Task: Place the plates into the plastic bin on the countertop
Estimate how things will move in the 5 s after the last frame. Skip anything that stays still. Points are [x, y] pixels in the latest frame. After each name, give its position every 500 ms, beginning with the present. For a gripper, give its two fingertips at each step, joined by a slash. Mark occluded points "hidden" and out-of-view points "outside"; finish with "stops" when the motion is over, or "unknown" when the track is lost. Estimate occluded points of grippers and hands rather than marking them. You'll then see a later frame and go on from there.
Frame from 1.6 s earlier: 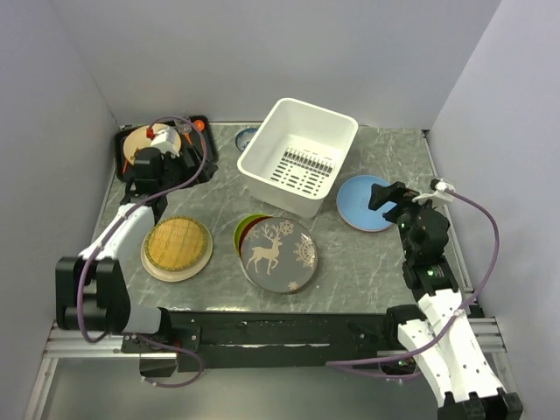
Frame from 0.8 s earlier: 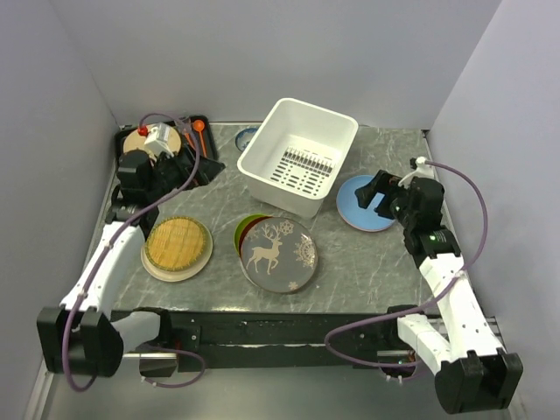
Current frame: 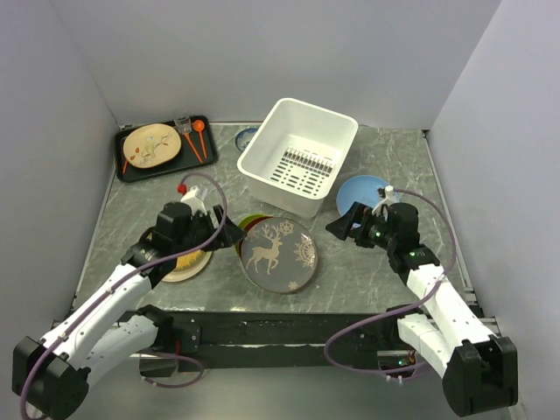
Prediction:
grey reindeer plate: [279, 255] [280, 255] [282, 255] [283, 255] [281, 258] [279, 262] [278, 263] [283, 260] [288, 257] [294, 253] [297, 251]
green plate: [263, 241] [264, 240] [266, 240] [268, 240] [270, 243] [272, 245] [273, 247] stops
robot's left gripper: [228, 236]/[245, 232] [239, 267]/[248, 264] [244, 266]/[250, 264] [252, 265]/[252, 265] [245, 268]/[246, 267] [244, 265]/[244, 265] [246, 266]/[246, 265] [249, 261]/[249, 261] [258, 262]/[258, 262] [258, 250]/[264, 249] [263, 246]/[271, 245]
robot's right gripper: [327, 226]/[346, 232] [320, 239]/[338, 244] [320, 241]/[338, 247] [321, 241]/[339, 247] [320, 239]/[337, 245] [318, 245]/[332, 251] [315, 257]/[324, 262] [314, 253]/[323, 258] [314, 252]/[320, 255] [320, 245]/[320, 245] [322, 242]/[322, 242]

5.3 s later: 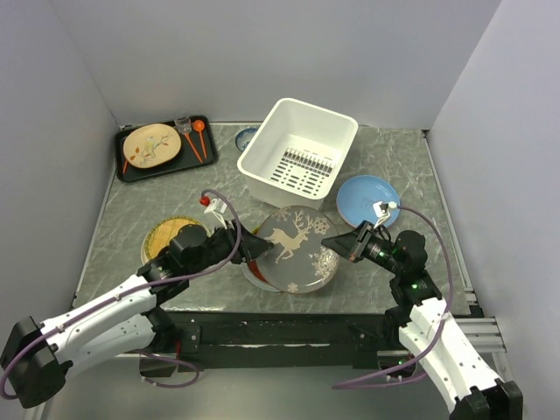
grey reindeer plate: [297, 249] [298, 244] [301, 251] [295, 253] [298, 242] [303, 221] [305, 203] [300, 187] [296, 170] [297, 157] [297, 151]
robot's left gripper: [264, 244]/[273, 244] [269, 246]/[273, 246] [274, 249]/[274, 249] [267, 252]/[268, 252] [270, 243]/[271, 243] [280, 221]/[280, 221] [282, 201]/[282, 201] [274, 188]/[274, 188] [270, 173]/[270, 172] [273, 158]/[273, 157] [273, 152]/[274, 152]
robot's right gripper: [323, 240]/[323, 240] [324, 235]/[325, 235] [324, 229]/[333, 231] [329, 229]/[343, 236] [336, 227]/[352, 232] [338, 232]/[357, 237] [339, 234]/[358, 238] [337, 232]/[356, 237] [332, 227]/[351, 231] stops

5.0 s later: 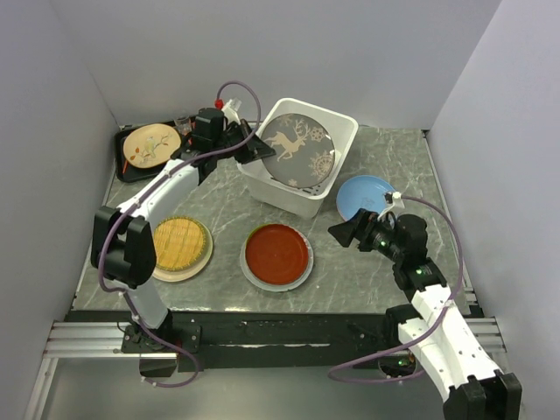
grey reindeer plate: [297, 150] [297, 150] [295, 145] [300, 145] [306, 148] [305, 150] [307, 156] [305, 157] [303, 160] [301, 164] [301, 171]
robot's left gripper: [273, 151]/[274, 151] [274, 151]/[274, 150] [273, 147]/[274, 147] [278, 145]/[279, 145] [288, 148]/[289, 147] [286, 149]/[287, 148] [288, 155]/[289, 155] [286, 154]/[289, 153] [281, 154]/[291, 151] [274, 154]/[287, 150] [271, 153]/[286, 150]

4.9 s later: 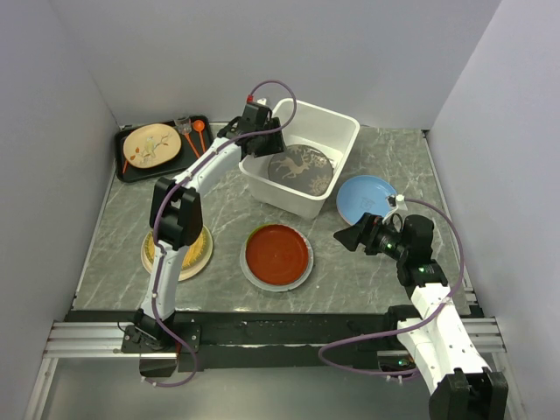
robot's left gripper: [271, 153]/[286, 150] [274, 148]/[289, 145] [261, 146]/[277, 143] [232, 183]/[250, 180] [218, 213]/[236, 208] [223, 226]/[239, 222] [226, 226]/[242, 222] stops
robot's right gripper: [335, 233]/[353, 235] [335, 233]/[353, 235] [334, 234]/[351, 236] [334, 236]/[351, 237] [336, 235]/[354, 238] [342, 231]/[362, 237] [373, 218]/[386, 230] [385, 216]/[392, 224] [388, 217]/[394, 225] [390, 214]/[393, 219] [387, 213]/[387, 213]

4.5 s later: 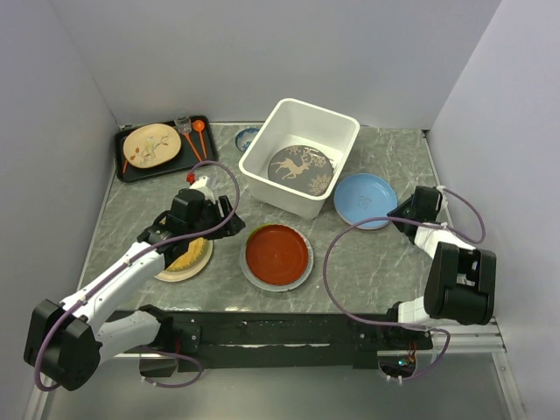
blue plate: [366, 200] [365, 198] [364, 196] [361, 197] [361, 197] [361, 195] [360, 190] [357, 190] [354, 194] [358, 203] [361, 210]
pink plate: [366, 202] [364, 200] [361, 199] [361, 199] [361, 198] [361, 198] [361, 197] [360, 198] [359, 201] [357, 210] [357, 217]
robot's left gripper: [227, 227]/[244, 224] [227, 227]/[244, 224] [228, 227]/[245, 224] [228, 226]/[245, 223] [229, 226]/[246, 223] [228, 225]/[245, 223] [228, 225]/[245, 222] [229, 223]/[246, 220] [248, 222]/[264, 223] [269, 221]/[285, 223] [297, 236]/[314, 241]
robot's right gripper: [390, 214]/[393, 218] [387, 213]/[387, 213] [393, 205]/[393, 205] [399, 202]/[399, 202] [389, 207]/[393, 212] [386, 206]/[389, 210] [384, 208]/[384, 208] [381, 209]/[381, 209] [370, 217]/[370, 217] [361, 236]/[361, 236] [360, 240]/[360, 240]

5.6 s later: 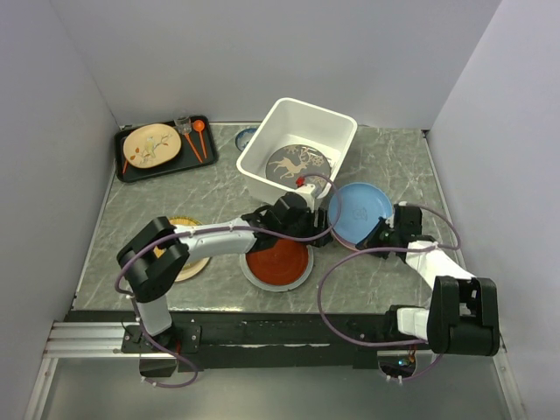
blue plate: [361, 213] [362, 226] [363, 227] [367, 228] [365, 228] [367, 228] [371, 229] [379, 233] [383, 243] stops
pink plate: [360, 221] [361, 236] [362, 237] [361, 237] [361, 237] [361, 237] [360, 237] [361, 238] [366, 241] stops
robot's left gripper: [315, 234]/[332, 239] [328, 233]/[346, 238] [329, 235]/[346, 239] [337, 234]/[353, 238] [338, 233]/[355, 236] [330, 236]/[347, 239] [336, 233]/[353, 236] [343, 237]/[354, 239] [352, 240]/[352, 240] stops
robot's right gripper: [357, 247]/[357, 247] [349, 259]/[349, 259] [351, 260]/[351, 260] [351, 261]/[351, 261] [351, 260]/[351, 260] [351, 261]/[351, 261] [351, 261]/[351, 261] [350, 261]/[350, 261] [349, 261]/[349, 261] [348, 254]/[353, 257] [359, 229]/[379, 240]

